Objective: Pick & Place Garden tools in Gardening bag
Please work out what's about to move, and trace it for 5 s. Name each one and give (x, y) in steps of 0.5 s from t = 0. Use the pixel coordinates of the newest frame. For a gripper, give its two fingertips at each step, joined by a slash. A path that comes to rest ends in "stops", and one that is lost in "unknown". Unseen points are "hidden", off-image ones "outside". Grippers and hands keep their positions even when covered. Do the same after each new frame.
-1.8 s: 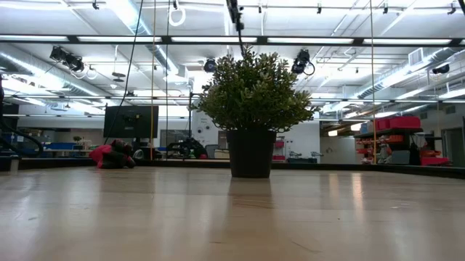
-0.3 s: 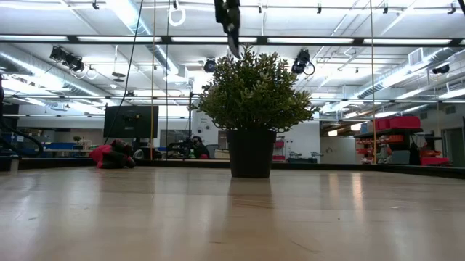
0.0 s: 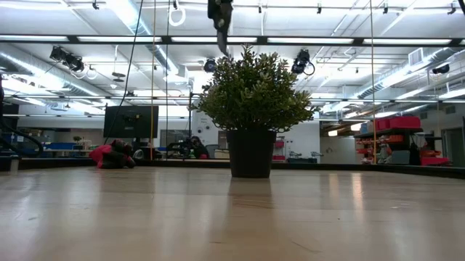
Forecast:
pruning shears: (221, 17) (227, 22) (246, 11) (281, 8) (309, 6) hidden hidden hidden hidden hidden hidden

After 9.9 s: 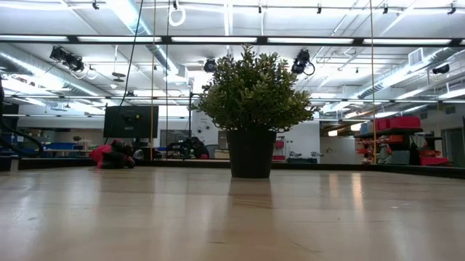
robot's left gripper: outside outside outside outside outside (163, 0)/outside (163, 2)/outside (165, 7)/outside (156, 13)/(156, 5) (157, 36)/(157, 30) (164, 46)/(167, 41)
robot's right gripper: outside outside outside outside outside outside outside/(368, 4) outside/(342, 8) (329, 16)/(328, 31) (326, 11)/(325, 25) (326, 11)/(325, 25)

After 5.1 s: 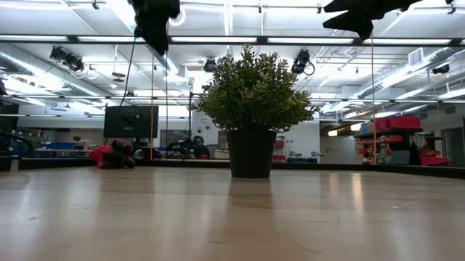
robot's left gripper: (163, 53)/(166, 48) (148, 87)/(153, 85) (146, 97)/(150, 95) (127, 98)/(140, 98) (114, 101)/(133, 100) (109, 109)/(134, 109) (113, 124)/(137, 126) (96, 147)/(122, 150) (104, 153)/(130, 153) (102, 157)/(128, 159) (106, 157)/(125, 159)
robot's right gripper: (326, 11)/(325, 25) (326, 11)/(325, 25) (325, 13)/(325, 27) (321, 20)/(321, 34) stops

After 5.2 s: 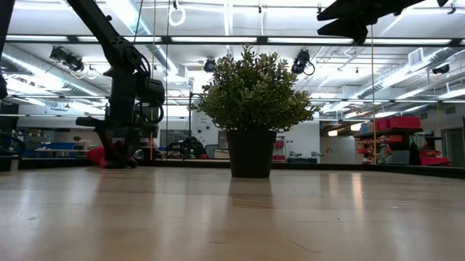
red and black gardening gloves: (112, 156) (110, 156) (110, 155) (150, 120) (178, 79) (206, 38) (220, 18) (224, 12) (229, 6) (231, 4) (232, 4)
robot's left gripper: (108, 157)/(122, 159) (114, 158)/(118, 158) (117, 150)/(119, 150) (156, 108)/(157, 108) (193, 56)/(194, 55) (214, 12)/(214, 11) outside outside outside outside outside
robot's right gripper: (319, 19)/(320, 32) (319, 19)/(320, 32) (316, 6)/(316, 18) (316, 5)/(316, 17) outside/(315, 10) outside/(312, 1) outside outside outside outside outside

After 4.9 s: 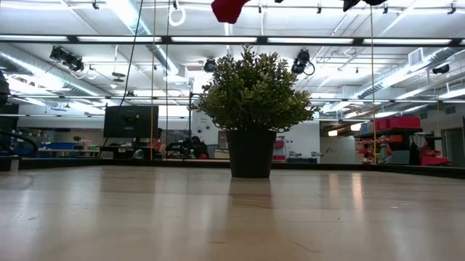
red and black gardening gloves: (232, 4) (232, 4) (231, 2) (232, 3) (234, 5) (240, 7) (243, 9) (245, 9) (259, 8) (288, 5) (317, 5)

